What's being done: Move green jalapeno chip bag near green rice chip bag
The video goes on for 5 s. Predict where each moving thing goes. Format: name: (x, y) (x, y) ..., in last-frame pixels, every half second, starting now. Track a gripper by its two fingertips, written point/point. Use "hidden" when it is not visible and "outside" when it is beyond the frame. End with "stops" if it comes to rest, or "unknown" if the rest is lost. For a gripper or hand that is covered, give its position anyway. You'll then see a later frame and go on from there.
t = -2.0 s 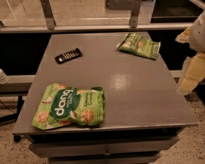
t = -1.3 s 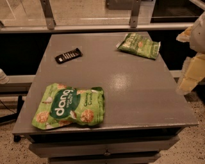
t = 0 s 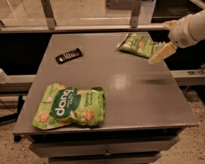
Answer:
green Kettle jalapeno chip bag: (139, 46) (139, 46) (139, 46) (139, 46) (137, 47) (134, 47) stops
white robot gripper with yellow fingers: (151, 62)/(163, 25) (141, 58)/(156, 27) (136, 57)/(152, 31) (134, 57)/(149, 35) (133, 57)/(144, 40) (133, 56)/(140, 43) (133, 55)/(140, 44) (133, 54)/(140, 44) (133, 54)/(140, 44) (133, 54)/(140, 44) (133, 55)/(142, 42)

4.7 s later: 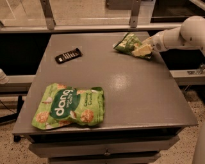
white robot gripper with yellow fingers: (133, 54)/(140, 44) (132, 56)/(143, 40) (132, 59)/(146, 37) (133, 58)/(146, 29) (138, 58)/(145, 25) (144, 60)/(147, 28) (148, 63)/(154, 31) (146, 59)/(158, 29) (138, 58)/(153, 32) (133, 59)/(146, 38) (131, 59)/(139, 44)

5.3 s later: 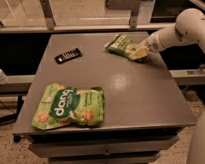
white robot gripper with yellow fingers: (130, 58)/(135, 48) (130, 56)/(134, 48) (130, 56)/(134, 49) (131, 55)/(134, 49) (131, 55)/(134, 48) (131, 55)/(134, 48) (131, 54)/(135, 47) (129, 58)/(141, 41) (128, 58)/(142, 39) (128, 58)/(141, 39) (129, 56)/(139, 42)

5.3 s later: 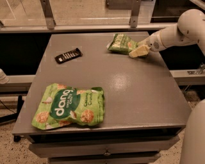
green Kettle jalapeno chip bag: (127, 45) (125, 47) (125, 47) (129, 43) (133, 38) (137, 32) (141, 37) (140, 51) (132, 70) (130, 81) (132, 89)
white robot gripper with yellow fingers: (130, 55)/(137, 44) (131, 55)/(135, 48) (132, 54)/(135, 49) (137, 48)/(139, 43) (142, 42)/(144, 37) (147, 35)/(149, 30) (152, 39)/(154, 33) (153, 51)/(155, 44) (145, 69)/(146, 61) (142, 80)/(142, 70) (140, 89)/(138, 74)

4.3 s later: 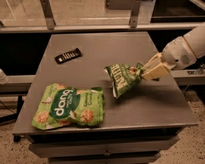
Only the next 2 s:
green Kettle jalapeno chip bag: (129, 79) (131, 87) (132, 89) stops
white robot gripper with yellow fingers: (142, 77)/(143, 68) (141, 86)/(140, 73) (145, 93)/(141, 67) (152, 90)/(148, 55) (159, 73)/(161, 42)

